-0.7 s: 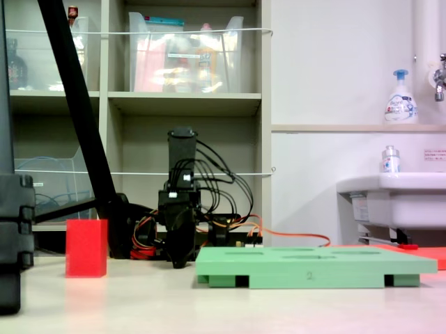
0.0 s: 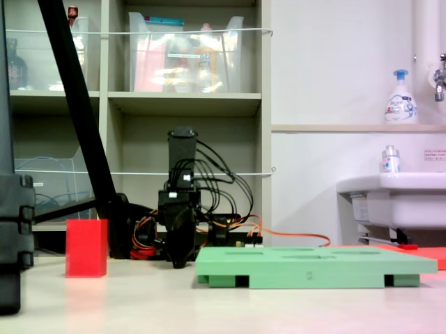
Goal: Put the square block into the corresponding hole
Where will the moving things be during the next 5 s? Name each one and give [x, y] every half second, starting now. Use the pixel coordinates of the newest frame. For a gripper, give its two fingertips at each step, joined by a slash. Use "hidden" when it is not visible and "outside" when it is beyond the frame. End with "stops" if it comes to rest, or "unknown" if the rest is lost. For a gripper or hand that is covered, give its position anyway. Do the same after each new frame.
red square block: [86, 248] [86, 248] [86, 248] [86, 248] [86, 248] [86, 248] [91, 247] [97, 236] [107, 217] [175, 202] [225, 213]
gripper: [186, 296]/[188, 274] [180, 296]/[183, 274] [159, 296]/[169, 280] [157, 228]/[167, 220] [142, 205]/[152, 201] [129, 222]/[131, 230] [127, 242]/[126, 250] [130, 246]/[129, 254] [137, 217]/[137, 217] [174, 210]/[200, 209] [203, 222]/[238, 220]

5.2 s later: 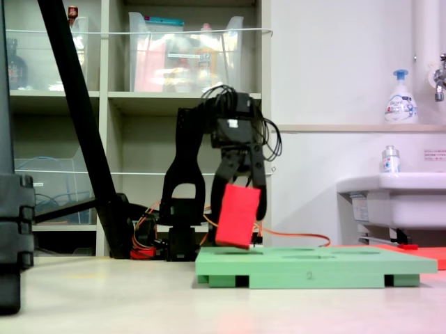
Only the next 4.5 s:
red square block: [238, 216] [252, 223] [252, 223] [252, 223] [250, 233] [248, 242] [244, 248] stops
gripper: [211, 224]/[247, 222] [221, 229]/[258, 228] [221, 229]/[258, 228] [220, 228]/[257, 228] [217, 230]/[254, 232] [215, 245]/[252, 251] [183, 214]/[254, 221] [181, 155]/[206, 115] [179, 280]/[184, 247] [185, 297]/[189, 271]

